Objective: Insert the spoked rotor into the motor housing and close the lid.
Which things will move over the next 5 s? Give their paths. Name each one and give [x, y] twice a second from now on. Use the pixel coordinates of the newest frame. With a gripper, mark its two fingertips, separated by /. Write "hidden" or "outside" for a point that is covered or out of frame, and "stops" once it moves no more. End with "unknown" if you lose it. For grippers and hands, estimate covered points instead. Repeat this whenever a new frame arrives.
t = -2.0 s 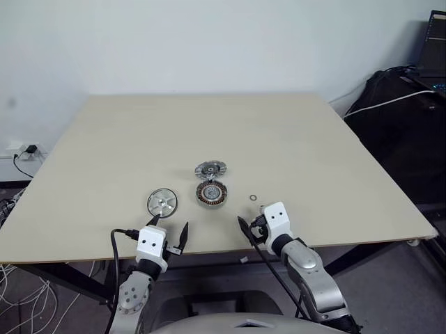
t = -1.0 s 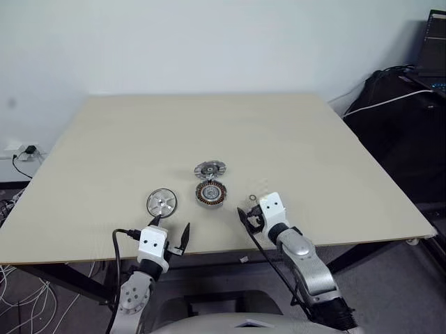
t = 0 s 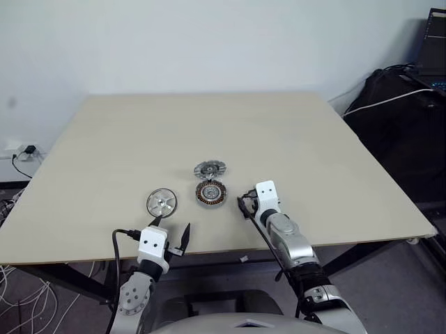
right gripper: [238, 197]/[261, 195] [247, 195]/[254, 194] [244, 189]/[249, 188] [216, 185]/[221, 183] [204, 189]/[209, 186] [205, 189]/[210, 187] [203, 188]/[208, 186] [204, 186]/[209, 184] [200, 188]/[205, 185] [199, 187]/[204, 184] [202, 189]/[207, 186]

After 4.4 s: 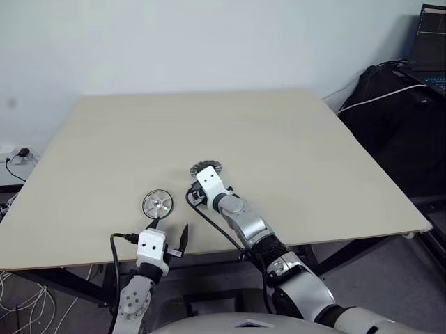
right gripper: [198, 186]/[203, 184] [201, 189]/[206, 186] [205, 191]/[209, 188] [208, 191]/[212, 188] [208, 189]/[213, 186] [208, 189]/[212, 186] [208, 189]/[212, 186] stops

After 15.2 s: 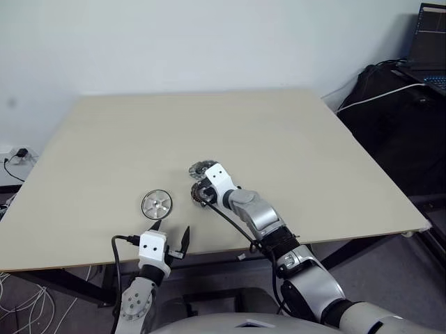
left gripper: [162, 219]/[189, 225] [162, 219]/[189, 225] [162, 219]/[189, 225] [162, 220]/[189, 226] [162, 220]/[189, 226] [162, 221]/[189, 227] [158, 220]/[182, 221] [152, 219]/[170, 212] [146, 219]/[158, 203] [150, 218]/[161, 202] [152, 218]/[164, 202]
right gripper: [203, 189]/[208, 186] [203, 189]/[208, 186] [203, 189]/[208, 186] [203, 188]/[207, 185] [200, 190]/[205, 187] [201, 187]/[206, 184] [206, 191]/[213, 186] [214, 199]/[223, 192] [222, 207]/[232, 198] [222, 210]/[234, 199] [221, 211]/[233, 200]

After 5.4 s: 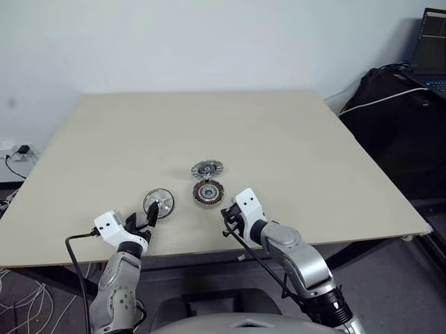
spoked rotor: [159, 203] [160, 203] [162, 202] [164, 202] [164, 199] [163, 198] [167, 196] [167, 203] [193, 189] [208, 186] [211, 187]
left gripper: [144, 219]/[156, 201] [148, 219]/[159, 203] [157, 214]/[167, 202] [161, 209]/[167, 199] [157, 204]/[160, 196] [159, 202]/[162, 194] [158, 203]/[160, 198] [157, 211]/[159, 207] [182, 198]/[183, 194] [198, 193]/[197, 189] [201, 194]/[200, 190]

